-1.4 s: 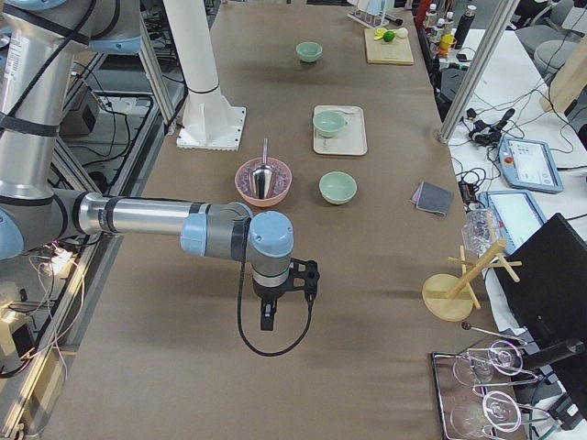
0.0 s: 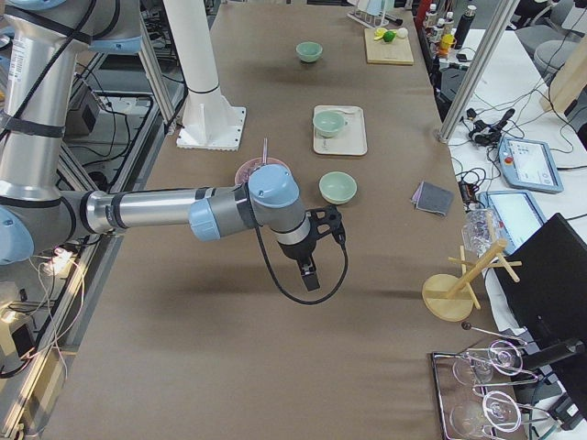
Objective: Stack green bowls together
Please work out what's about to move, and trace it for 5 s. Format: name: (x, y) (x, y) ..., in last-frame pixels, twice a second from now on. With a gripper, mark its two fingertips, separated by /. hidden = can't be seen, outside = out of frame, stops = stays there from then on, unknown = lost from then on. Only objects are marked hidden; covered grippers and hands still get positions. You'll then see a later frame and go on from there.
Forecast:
robot's left gripper: outside outside (330, 9)/(324, 10) (328, 30)/(323, 35) (316, 38)/(312, 43) (312, 40)/(309, 43) (311, 43)/(309, 45) (310, 44)/(309, 46) (310, 45)/(309, 46) (310, 45)/(310, 46) (316, 46)/(316, 46)
robot's right gripper: (308, 256)/(316, 286) (310, 244)/(322, 273) (305, 245)/(313, 275) (305, 245)/(312, 275) stops

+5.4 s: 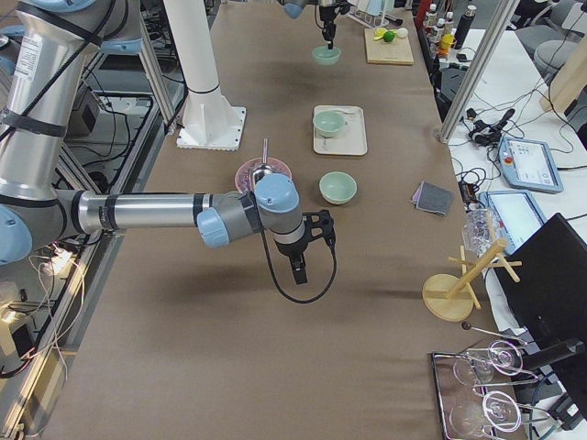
green bowl: (326, 56) (331, 73) (334, 89) (330, 105) (328, 114) (327, 117) stops
robot's left gripper: (329, 50)/(328, 50) (337, 63)/(337, 63) (330, 81)/(330, 82) (325, 97)/(325, 97) (324, 105)/(324, 106) (323, 108)/(323, 108) stops

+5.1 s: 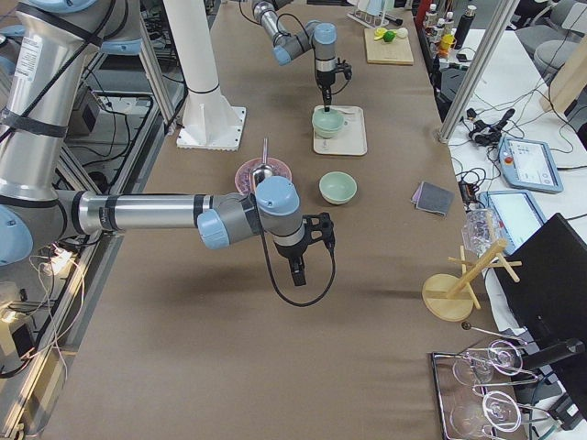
robot's left gripper: (325, 111)/(325, 112) (325, 96)/(327, 103) (330, 45)/(329, 56) (328, 12)/(326, 20) outside stops
robot's right gripper: (297, 252)/(302, 281) (298, 252)/(303, 280) (304, 242)/(307, 271) (317, 218)/(322, 243) (330, 197)/(333, 218) (332, 192)/(333, 208) (330, 195)/(330, 209) (331, 196)/(331, 206) stops

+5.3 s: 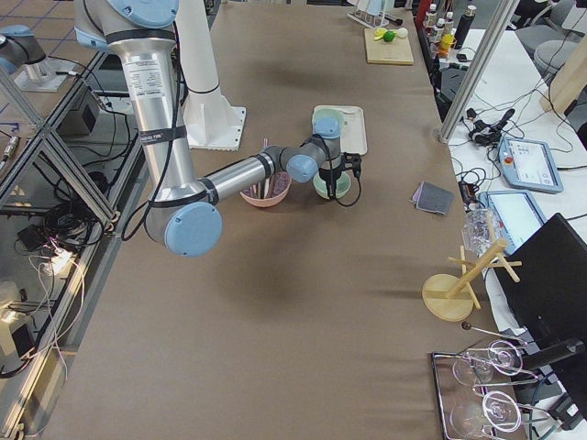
green bowl: (332, 184) (332, 161) (333, 138) (333, 119) stops
robot's right gripper: (332, 198)/(332, 199) (343, 175)/(343, 177) (346, 147)/(346, 148) (334, 130)/(334, 131) (332, 124)/(332, 125) (329, 124)/(329, 125) (330, 127)/(330, 128) (330, 129)/(330, 130) (329, 130)/(329, 131) (329, 125)/(329, 133) (334, 121)/(333, 137)

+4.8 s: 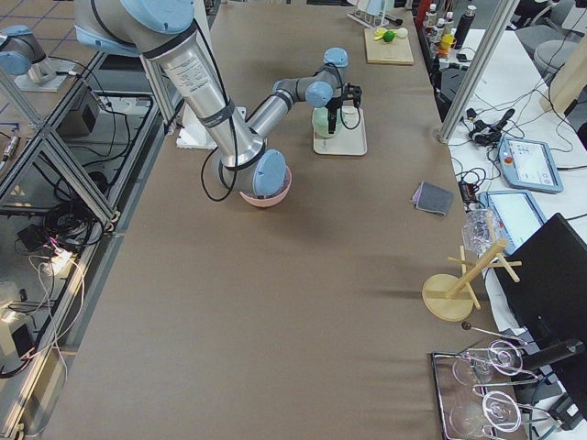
robot's right gripper: (331, 119)/(331, 134) (344, 132)/(342, 150) (352, 175)/(354, 193) (346, 226)/(348, 245) (334, 282)/(340, 310) (321, 300)/(321, 334) (317, 300)/(317, 333) (317, 300)/(317, 333) (316, 300)/(315, 334) (307, 302)/(305, 335) (302, 303)/(300, 336)

